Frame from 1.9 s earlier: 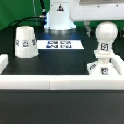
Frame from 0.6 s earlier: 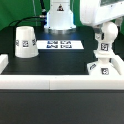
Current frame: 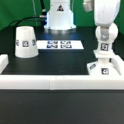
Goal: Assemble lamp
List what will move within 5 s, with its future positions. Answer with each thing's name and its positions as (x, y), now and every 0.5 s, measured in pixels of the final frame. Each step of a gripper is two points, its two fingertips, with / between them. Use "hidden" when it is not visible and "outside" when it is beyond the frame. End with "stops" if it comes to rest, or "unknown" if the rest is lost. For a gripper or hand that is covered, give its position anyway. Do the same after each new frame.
gripper: (105, 39)/(108, 32) (105, 38)/(106, 33) (102, 38)/(110, 34) (98, 37)/(114, 34) (96, 36)/(117, 35) (96, 35)/(117, 36) (95, 35)/(120, 37) (97, 36)/(122, 35) (99, 38)/(118, 34) (102, 39)/(114, 33) (104, 39)/(108, 33)

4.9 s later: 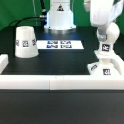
white lamp bulb: (107, 38) (107, 38) (107, 38) (108, 38) (108, 38) (106, 38) (104, 38) stops
white lamp base: (105, 68) (105, 68) (104, 68) (104, 69) (105, 69) (103, 69) (100, 68) stops
gripper: (103, 39)/(110, 33) (106, 40)/(106, 33) (105, 39)/(106, 34) (101, 38)/(111, 35) (98, 37)/(116, 36) (96, 36)/(117, 37) (94, 35)/(115, 37) (94, 34)/(119, 36) (86, 26)/(110, 27) (85, 26)/(108, 27) (74, 26)/(96, 27)

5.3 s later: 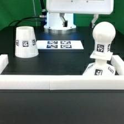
white conical lampshade: (26, 43) (26, 43) (26, 43) (26, 43) (26, 43) (26, 43) (26, 43) (27, 42) (27, 42) (35, 37) (45, 29)
gripper: (68, 27)/(89, 27) (58, 27)/(79, 28) (38, 25)/(58, 25) (24, 23)/(45, 23) (25, 25)/(46, 25) (27, 27)/(46, 27) (26, 33)/(45, 32) (34, 33)/(38, 33) (35, 33)/(37, 33) (43, 28)/(44, 28) (54, 18)/(55, 18)

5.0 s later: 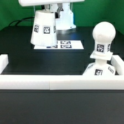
white conical lampshade: (45, 29) (45, 29) (59, 21) (65, 16) (76, 8) (93, 2) (99, 3) (104, 10) (105, 20) (105, 30) (104, 42)
gripper: (54, 18)/(55, 18) (54, 18)/(56, 18) (68, 9)/(70, 8) (77, 1)/(78, 1) outside outside outside outside (119, 9)/(121, 8) (117, 16)/(119, 15) (109, 17)/(123, 15)

